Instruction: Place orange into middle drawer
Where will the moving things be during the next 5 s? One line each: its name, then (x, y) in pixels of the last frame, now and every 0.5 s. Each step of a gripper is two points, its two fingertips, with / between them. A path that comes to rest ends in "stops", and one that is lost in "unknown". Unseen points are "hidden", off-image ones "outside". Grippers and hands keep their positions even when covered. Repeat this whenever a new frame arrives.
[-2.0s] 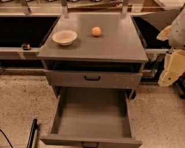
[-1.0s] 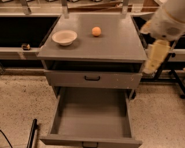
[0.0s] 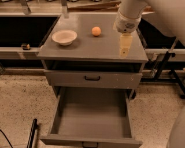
robot gripper: (123, 57)/(114, 28) (119, 52)/(112, 24) (113, 42)/(112, 14) (105, 37)/(111, 10) (97, 34)/(108, 11) (94, 34)/(106, 15) (92, 35)/(104, 17) (91, 37)/(104, 20) (91, 37)/(102, 22) (92, 36)/(99, 25) (92, 35)/(96, 28)

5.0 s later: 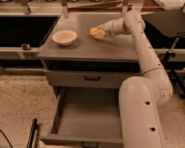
orange: (94, 32) (93, 32) (91, 31) (91, 35) (90, 35) (81, 51) (72, 68) (68, 75) (66, 75) (64, 76) (67, 76)
robot gripper: (92, 35)/(96, 28) (92, 35)/(94, 27) (92, 36)/(91, 25) (93, 40)/(90, 28) (92, 40)/(90, 29) (83, 56)/(79, 45) (75, 71)/(68, 62) (72, 78)/(62, 70) (71, 79)/(60, 71) (69, 79)/(58, 73) (71, 79)/(60, 73)

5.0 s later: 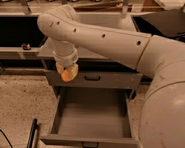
orange: (67, 76) (76, 87) (83, 95) (89, 101) (94, 103) (95, 106) (95, 107) (100, 108) (104, 109) (105, 110) (105, 111)
robot gripper: (71, 79)/(60, 73) (80, 91)/(71, 83) (86, 100)/(79, 91) (91, 106)/(86, 96) (95, 108)/(91, 97) (96, 111)/(93, 101) (97, 112)/(94, 102) (101, 113)/(100, 103) (104, 113)/(104, 104) (105, 114)/(105, 105) (105, 115)/(105, 106)

